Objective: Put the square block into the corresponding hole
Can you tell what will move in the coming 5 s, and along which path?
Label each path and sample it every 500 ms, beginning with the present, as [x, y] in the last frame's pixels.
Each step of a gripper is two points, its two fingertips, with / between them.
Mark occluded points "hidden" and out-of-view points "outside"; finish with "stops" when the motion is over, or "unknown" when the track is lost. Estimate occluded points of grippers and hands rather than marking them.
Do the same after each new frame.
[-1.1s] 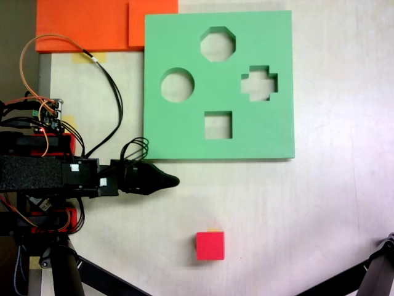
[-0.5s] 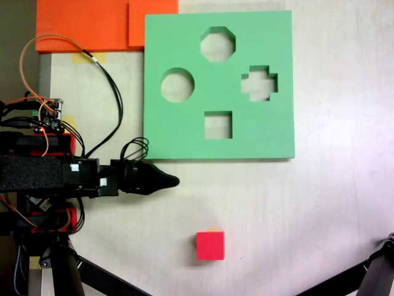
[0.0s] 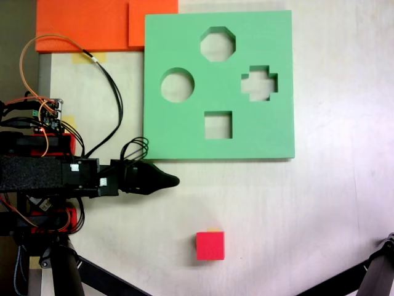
red square block: [211, 245] [211, 245] [211, 245] [211, 245] [211, 245] [211, 245] [212, 242] [213, 238] [213, 208] [214, 129] [218, 119]
black robot gripper: [179, 179]/[179, 182] [161, 190]/[159, 214] [166, 202]/[163, 242] [187, 214]/[182, 269] [202, 222]/[196, 281] [212, 228]/[206, 283] [214, 229]/[212, 262] [214, 224]/[213, 253] [213, 192]/[211, 221] [214, 113]/[211, 142] [218, 103]/[216, 133]

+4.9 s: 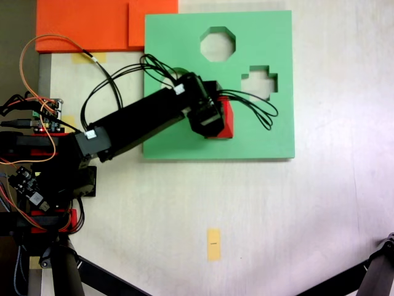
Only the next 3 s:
black robot gripper: [218, 103]/[217, 133] [218, 104]/[215, 134] [218, 104]/[215, 134] [204, 108]/[204, 156] [160, 148]/[172, 177] [169, 166]/[175, 182] [179, 184]/[179, 186]

